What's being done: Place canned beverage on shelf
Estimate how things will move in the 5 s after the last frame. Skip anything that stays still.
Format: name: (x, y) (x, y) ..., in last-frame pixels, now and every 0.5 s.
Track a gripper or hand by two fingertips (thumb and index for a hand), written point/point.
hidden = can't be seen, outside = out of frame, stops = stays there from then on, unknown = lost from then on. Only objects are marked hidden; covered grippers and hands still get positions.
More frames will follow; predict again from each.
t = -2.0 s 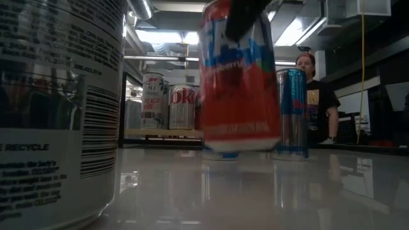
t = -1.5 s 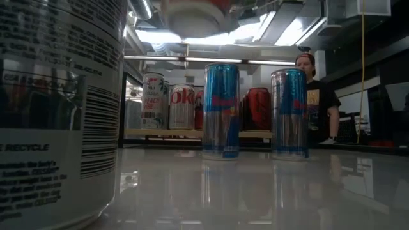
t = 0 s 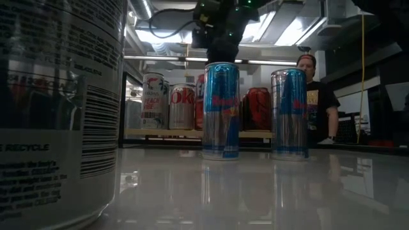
red strawberry Fanta can: (208, 98) (208, 103) (208, 105) stops

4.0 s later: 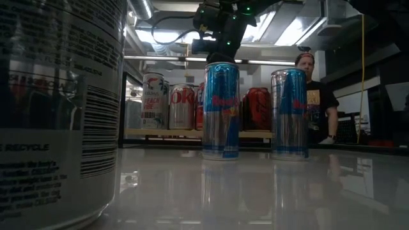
right gripper: (210, 89)/(220, 90) (209, 87)/(221, 89) (208, 86)/(222, 87) (208, 86)/(222, 87) (208, 83)/(223, 84) (204, 63)/(224, 62) (194, 33)/(225, 26) outside outside outside outside

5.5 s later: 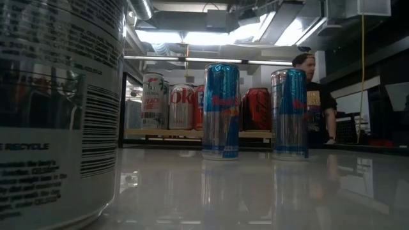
white Celsius Peach Vibe can: (54, 105) (54, 105) (54, 105) (53, 105) (45, 104) (38, 103) stops
right gripper: outside outside outside outside (159, 15)/(155, 4) (157, 21)/(153, 8) (156, 23)/(153, 10) (157, 21)/(153, 9) (161, 11)/(156, 3) stops

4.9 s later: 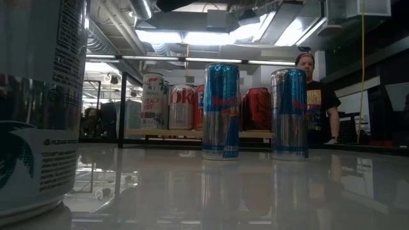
white Celsius Peach Vibe can: (35, 102) (37, 103) (37, 103) (37, 103) (37, 103) (37, 103) (86, 70) (136, 37) (165, 19) (152, 47) (148, 82)
left gripper: outside outside outside outside outside outside outside outside outside (155, 22)/(142, 29) (153, 63)/(139, 66)
right gripper: (163, 11)/(157, 3) outside outside outside outside outside outside outside outside (236, 22)/(254, 19) (221, 32)/(250, 28)

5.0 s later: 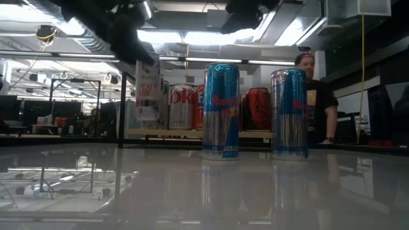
white Celsius Peach Vibe can: (148, 82) (146, 93) (149, 95) stops
left gripper: (153, 63)/(139, 66) (152, 71)/(138, 75) (156, 75)/(142, 77) (155, 76)/(141, 78) (154, 76)/(140, 79) (154, 77)/(139, 79) (152, 68)/(138, 66) (151, 43)/(139, 50) (151, 30)/(132, 39) (150, 29)/(119, 33) (150, 23)/(118, 31)
right gripper: (221, 32)/(250, 28) (220, 31)/(251, 28) (220, 32)/(251, 28) (220, 32)/(251, 28) (220, 32)/(251, 28) (220, 32)/(251, 28) (220, 32)/(251, 28) (220, 32)/(251, 28) (219, 28)/(249, 26) (217, 21)/(247, 23) (210, 19)/(233, 19)
human hand on the right: (322, 142)/(320, 144) (325, 142)/(322, 144) (325, 142)/(323, 144) (325, 142)/(323, 144) (325, 142)/(322, 144) (325, 142)/(322, 144) (325, 142)/(322, 144) (325, 141)/(322, 144) (316, 115)/(313, 115) (303, 72)/(300, 67) (304, 62)/(301, 56)

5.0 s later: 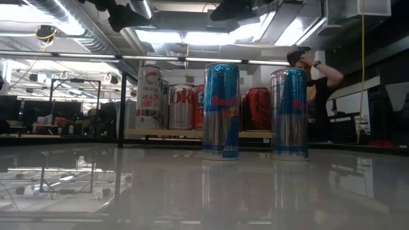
blue and silver Red Bull can: (221, 111) (221, 111) (219, 111) (212, 111) (214, 111) (214, 111) (214, 111) (218, 103) (227, 82) (236, 61) (265, 73)
left gripper: (150, 23)/(118, 31) (155, 35)/(122, 40) (163, 52)/(130, 51) (165, 55)/(131, 53) (165, 53)/(131, 51) (165, 52)/(131, 51) (164, 51)/(131, 50) (164, 50)/(130, 49) (162, 47)/(128, 46) stops
right gripper: (210, 19)/(233, 19) (204, 59)/(213, 29) (209, 69)/(211, 40) (213, 77)/(206, 60) (201, 68)/(207, 34) (208, 75)/(206, 41) (215, 82)/(206, 47) (223, 78)/(210, 46) (233, 56)/(220, 36) (243, 34)/(231, 26) (265, 53)/(258, 42)
human hand on the right: (304, 62)/(301, 56) (307, 59)/(304, 54) (310, 58)/(306, 53) (314, 62)/(310, 57) (314, 61)/(310, 57) (316, 63)/(312, 58) (318, 65)/(314, 60) (318, 65)/(314, 60) (316, 62)/(311, 58) (314, 59)/(309, 55) (316, 64)/(311, 60)

